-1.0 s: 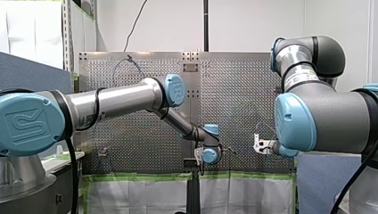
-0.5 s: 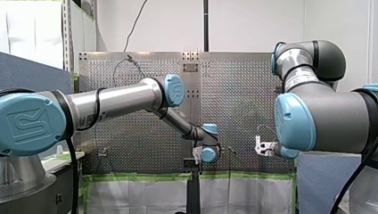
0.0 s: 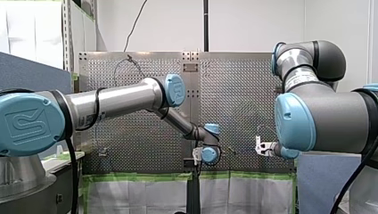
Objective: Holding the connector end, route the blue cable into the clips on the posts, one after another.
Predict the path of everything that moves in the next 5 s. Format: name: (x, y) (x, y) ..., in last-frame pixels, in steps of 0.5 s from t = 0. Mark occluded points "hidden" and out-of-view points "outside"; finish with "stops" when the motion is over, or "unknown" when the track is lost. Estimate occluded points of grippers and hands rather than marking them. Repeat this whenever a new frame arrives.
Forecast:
robot's left gripper: (219, 151) (221, 150) (224, 157) (233, 152) (237, 153) (236, 155) (235, 155) (236, 146) (225, 132) (221, 129) (216, 122)

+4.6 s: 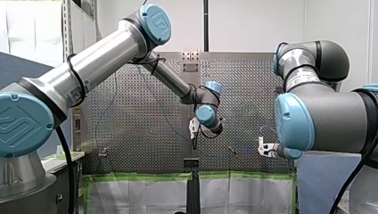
blue cable: (178, 130) (178, 130) (178, 130) (178, 130) (178, 130) (180, 128) (183, 124) (184, 123) stops
robot's left gripper: (220, 128) (214, 121) (206, 114) (197, 109) (182, 103) (170, 98) (160, 97) stops
robot's right gripper: (267, 150) (270, 152) (271, 150) (272, 145) (271, 146) (271, 137) (270, 117) (269, 111) stops

